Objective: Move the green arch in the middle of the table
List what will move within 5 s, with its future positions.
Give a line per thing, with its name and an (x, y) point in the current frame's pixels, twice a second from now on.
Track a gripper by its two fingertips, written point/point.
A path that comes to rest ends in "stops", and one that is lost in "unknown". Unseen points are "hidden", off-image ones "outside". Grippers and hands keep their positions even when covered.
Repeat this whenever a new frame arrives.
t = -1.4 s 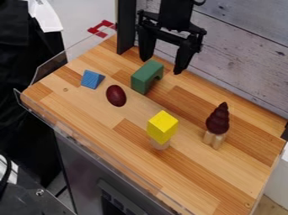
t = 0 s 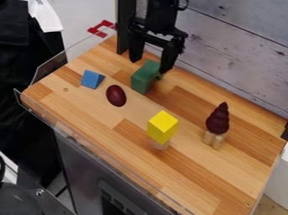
green arch block: (147, 77) (147, 77) (147, 77) (147, 77) (158, 68) (184, 56) (198, 88) (192, 91) (181, 87) (174, 93) (167, 97)
black robot gripper: (134, 61)/(162, 73) (129, 65)/(157, 75) (126, 78)/(153, 87) (130, 87)/(152, 94) (144, 81)/(166, 86) (172, 77)/(199, 76) (196, 113)/(220, 102) (192, 114)/(214, 102) (182, 110)/(203, 99) (177, 115)/(196, 101) (172, 118)/(188, 104)

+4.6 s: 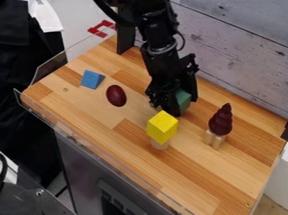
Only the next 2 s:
green arch block: (172, 95) (167, 97) stops
black robot gripper: (176, 116)/(194, 101) (171, 117)/(188, 102) (169, 111)/(188, 93) (159, 87)/(187, 73) (144, 49)/(184, 46)

